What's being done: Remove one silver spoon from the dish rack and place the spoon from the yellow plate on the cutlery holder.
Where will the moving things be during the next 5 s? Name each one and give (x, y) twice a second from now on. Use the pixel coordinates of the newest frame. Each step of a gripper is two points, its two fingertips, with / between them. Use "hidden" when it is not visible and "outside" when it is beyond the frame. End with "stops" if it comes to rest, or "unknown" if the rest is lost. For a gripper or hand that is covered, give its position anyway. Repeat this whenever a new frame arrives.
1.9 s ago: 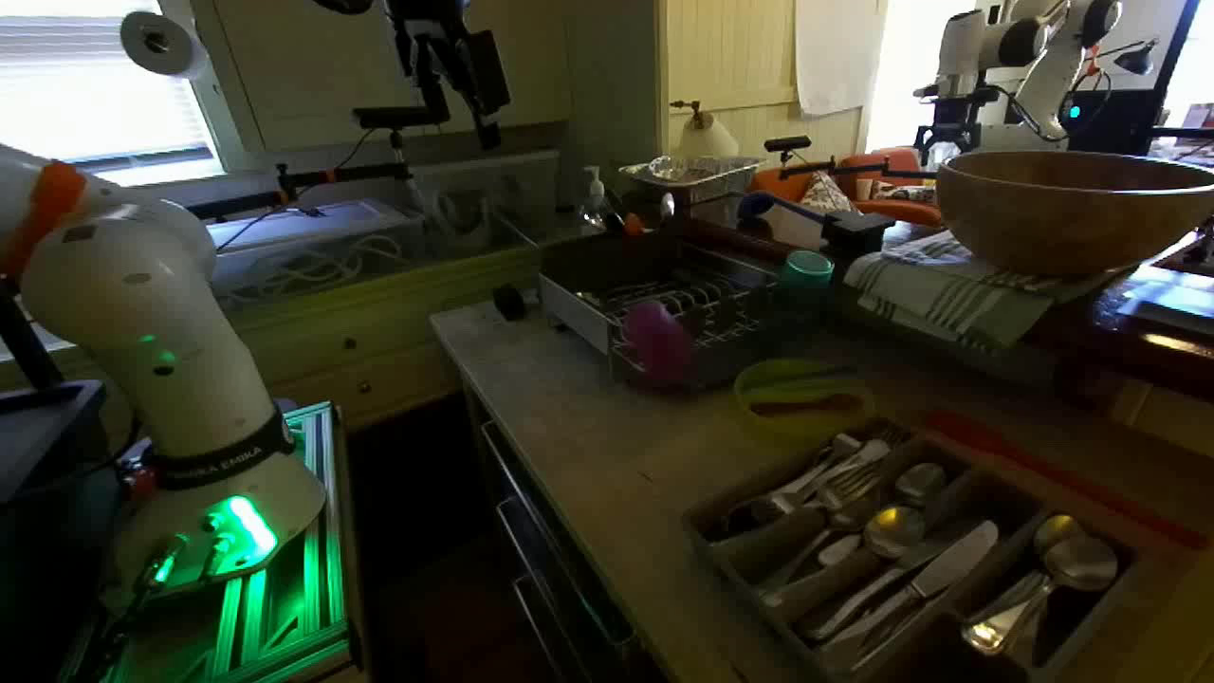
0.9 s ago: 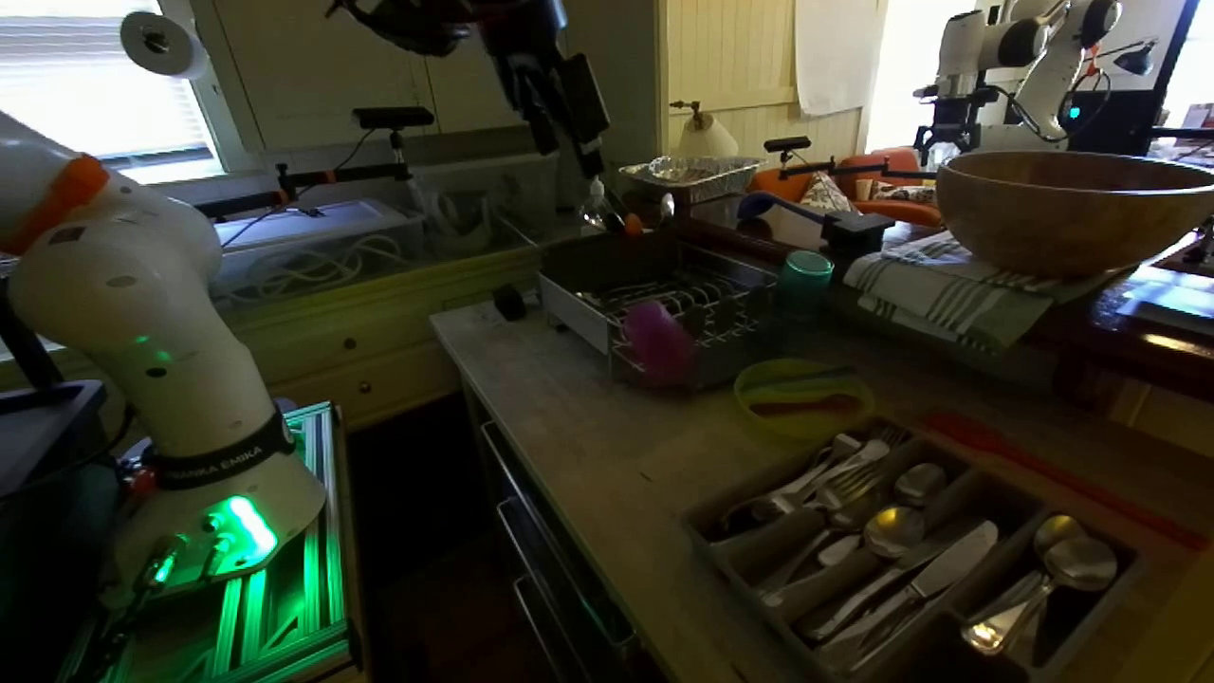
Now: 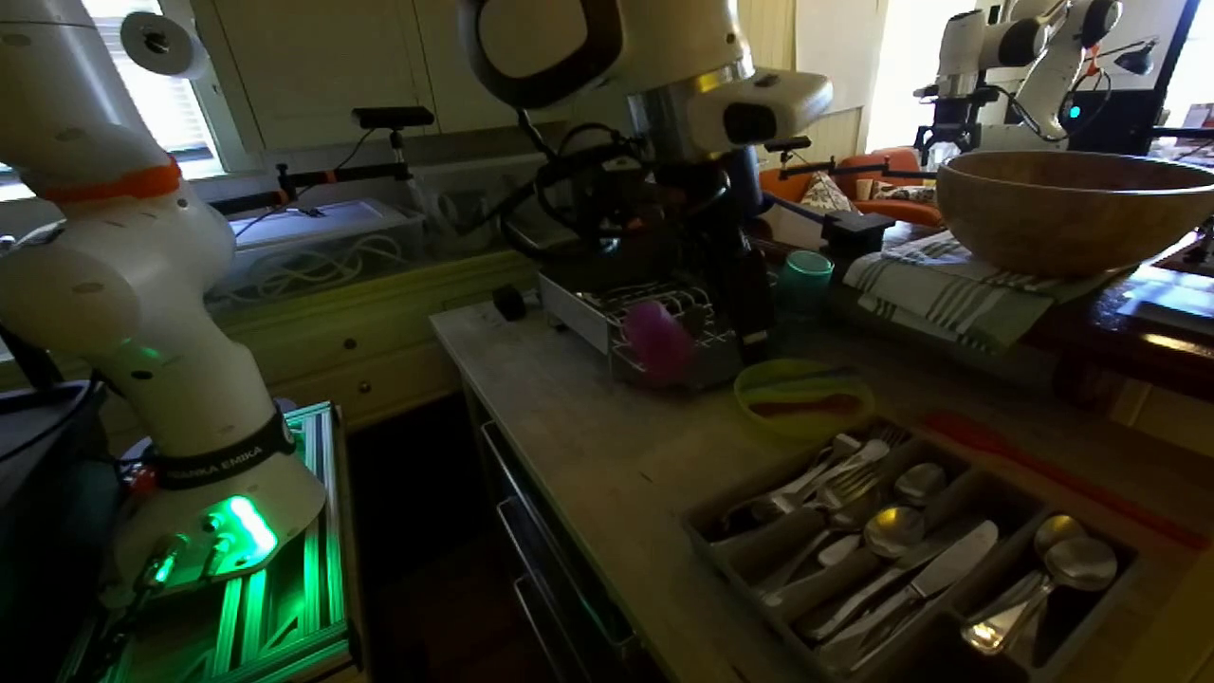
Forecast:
gripper: (756, 362)/(726, 315) (819, 454)/(807, 390) (871, 506)/(873, 436) (894, 529)/(904, 462) (880, 544)/(894, 479) (876, 550)/(888, 501) (875, 547)/(891, 486) (884, 553)/(899, 494) (897, 544)/(902, 522) (918, 525)/(920, 516) (937, 504)/(938, 498)

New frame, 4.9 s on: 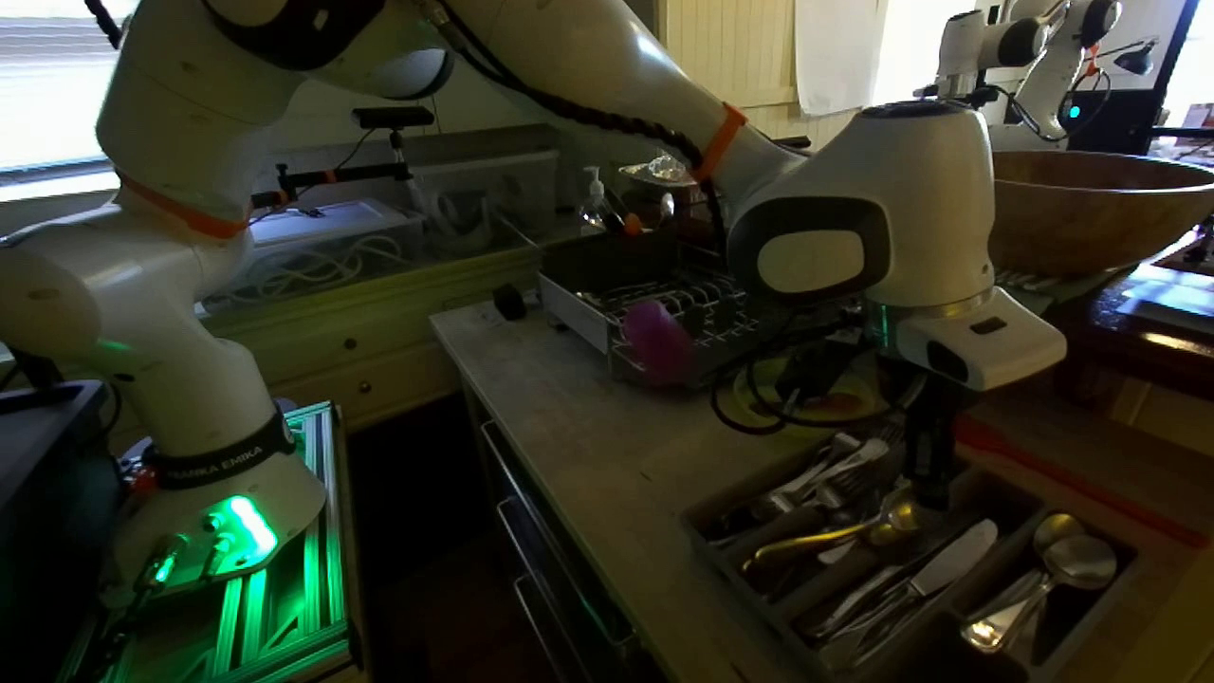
silver spoon: (846, 531) (854, 465) (851, 408) (807, 368) (721, 372) (665, 410) (642, 446) (647, 463) (656, 469) (663, 472) (666, 472)
gripper: (935, 509)/(935, 502) (956, 447)/(956, 443) (943, 377)/(942, 374) (885, 336)/(884, 333) (789, 337)/(788, 335) (717, 384)/(717, 381) (709, 417)/(709, 414) (711, 438)/(711, 435) (721, 456)/(722, 453) (733, 477)/(735, 455) (759, 463)/(762, 412)

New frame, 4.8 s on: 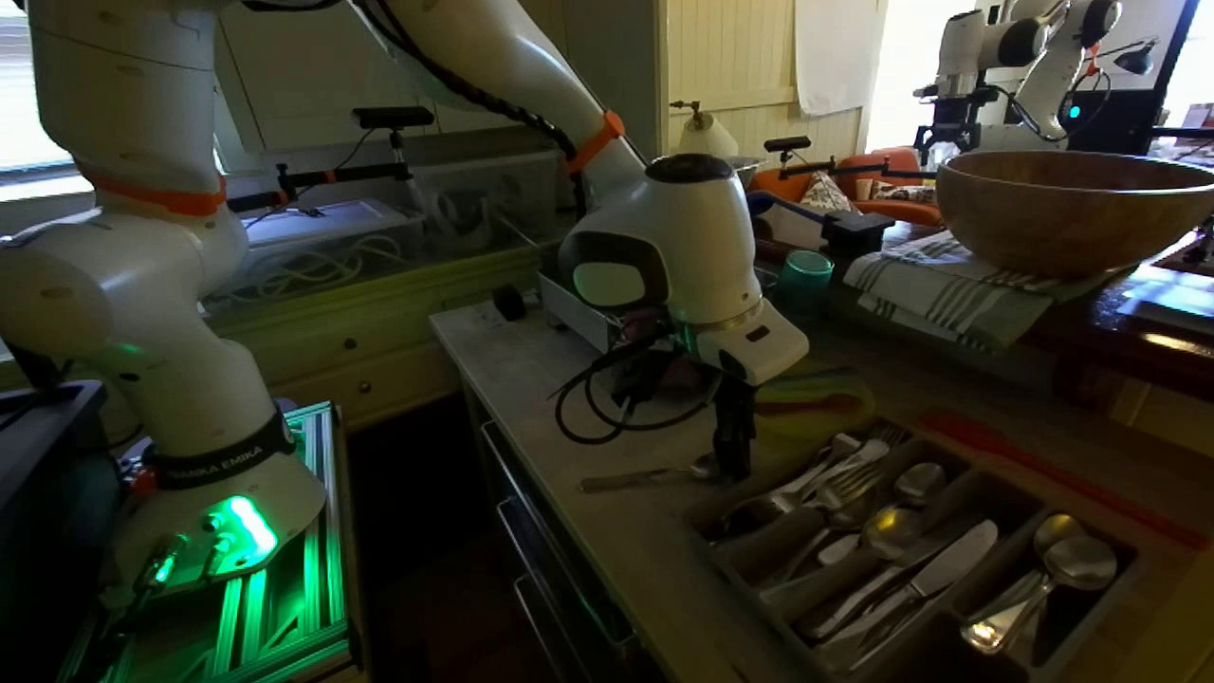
gripper: (744, 479)/(747, 438) (783, 430)/(785, 376) (804, 404)/(803, 350) (802, 403)/(800, 350) (813, 407)/(804, 359) (833, 416)/(818, 370) (827, 412)/(808, 369) (832, 419)/(809, 378) (828, 430)/(805, 389) (827, 428)/(808, 395) (827, 423)/(814, 401)

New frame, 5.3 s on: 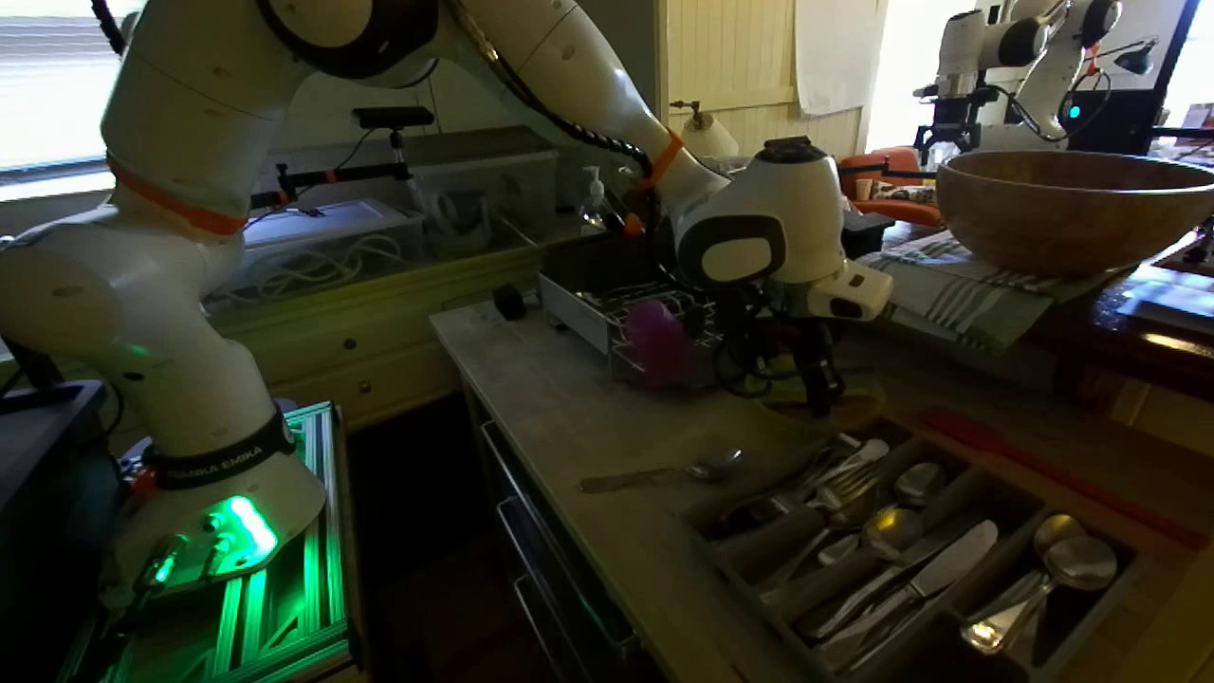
gripper: (822, 415)/(816, 405) (820, 410)/(817, 405) (831, 392)/(828, 387) (828, 380)/(825, 375) (819, 396)/(817, 392) (824, 411)/(821, 406) (833, 424)/(825, 411) (843, 413)/(819, 378) (843, 388)/(817, 350) (838, 394)/(813, 356) (843, 401)/(819, 362)

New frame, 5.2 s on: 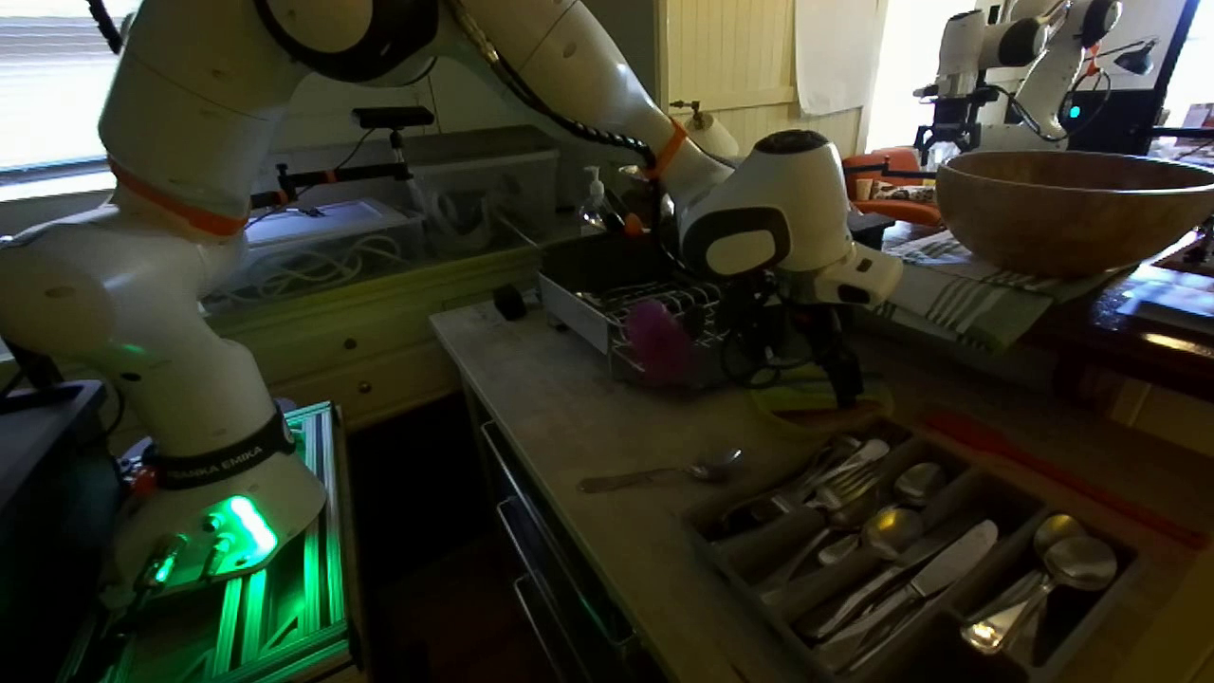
pink plastic spoon: (831, 410) (831, 410) (831, 411) (828, 409) (827, 404) (829, 394) (831, 381) (827, 372) (824, 364) (829, 391) (837, 425)
gripper: (847, 405)/(823, 366) (847, 415)/(824, 376) (837, 420)/(815, 382) (831, 427)/(816, 396) (827, 411)/(824, 405) (829, 406)/(827, 402) (833, 388)/(832, 384) (833, 369)/(831, 365) (820, 359)/(818, 356) (825, 386)/(821, 383) (842, 422)/(836, 420)

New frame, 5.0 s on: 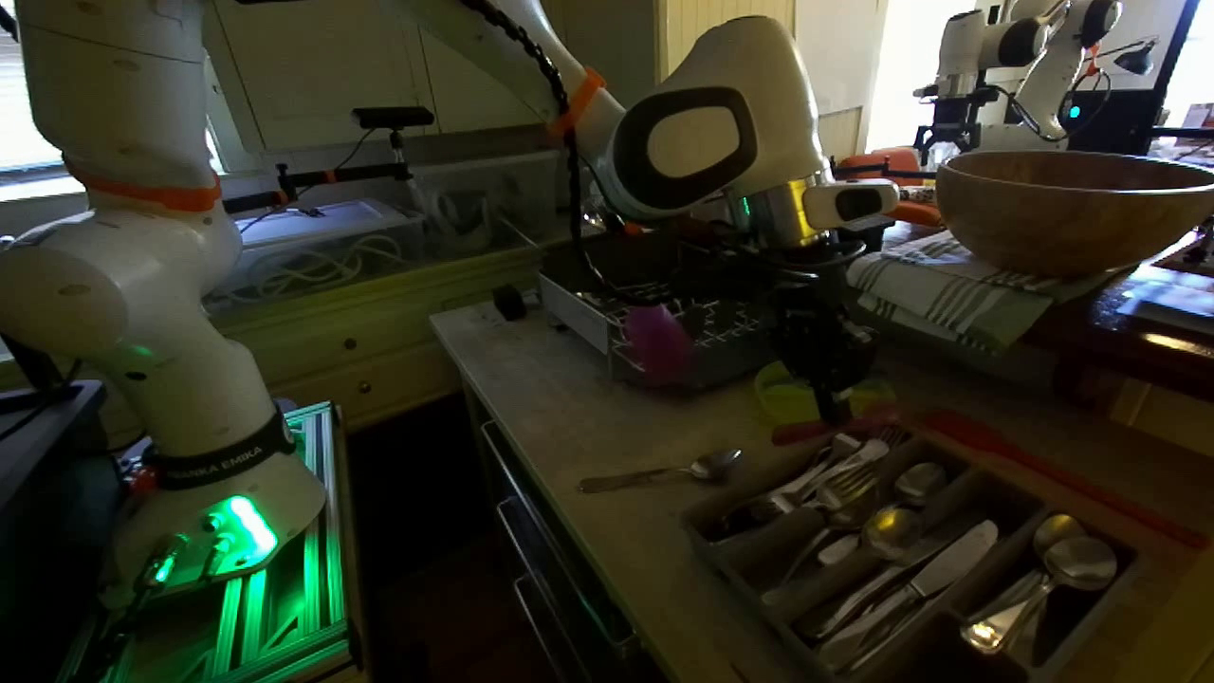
pink plastic spoon: (837, 425) (837, 464) (840, 491) (844, 516) (843, 520) (842, 523) (840, 526) stops
gripper: (842, 422)/(836, 420) (865, 455)/(857, 455) (880, 467)/(872, 467) (878, 492)/(870, 492) (869, 501)/(862, 501) (864, 506)/(857, 505) (866, 512)/(859, 511) (890, 500)/(850, 495) (918, 463)/(843, 457) (924, 443)/(854, 431) (926, 425)/(861, 407)

